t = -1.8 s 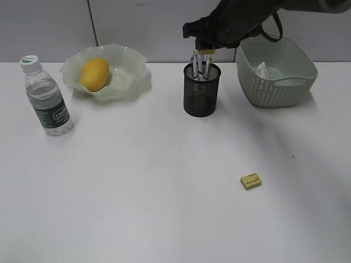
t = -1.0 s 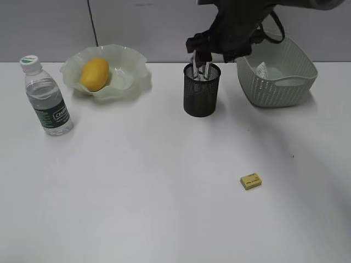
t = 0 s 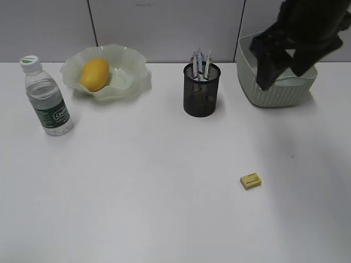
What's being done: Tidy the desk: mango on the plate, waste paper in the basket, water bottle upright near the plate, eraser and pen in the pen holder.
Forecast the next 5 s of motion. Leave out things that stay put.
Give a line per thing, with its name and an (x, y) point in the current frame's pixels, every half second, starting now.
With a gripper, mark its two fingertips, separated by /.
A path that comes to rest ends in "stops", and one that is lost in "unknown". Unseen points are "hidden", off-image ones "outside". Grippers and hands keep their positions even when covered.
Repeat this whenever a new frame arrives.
yellow eraser: (251, 181) (251, 181) (251, 181) (251, 181) (251, 181) (251, 181) (251, 181) (251, 181) hidden hidden (241, 178)
robot's left gripper: outside outside outside outside outside (114, 81)/(135, 98) (216, 107)/(237, 127) (231, 142)/(253, 163) (239, 162)/(259, 183) (243, 166)/(259, 187) (248, 174)/(254, 183)
robot's right gripper: (258, 82)/(289, 71) (344, 156)/outside outside outside stops

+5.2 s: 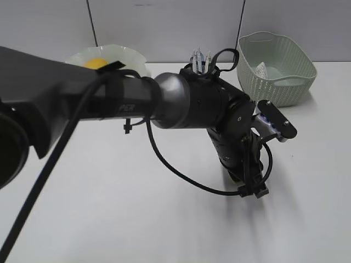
yellow eraser: (241, 178) hidden hidden hidden (201, 78) (200, 81) stops
robot's left gripper: (244, 171)/(249, 179) (232, 100)/(238, 107) (199, 32)/(207, 36) (199, 50)/(206, 53) (195, 51)/(212, 57) (189, 44)/(207, 50) (150, 84)/(167, 94) (113, 125)/(131, 136) (8, 167)/(28, 187) outside outside

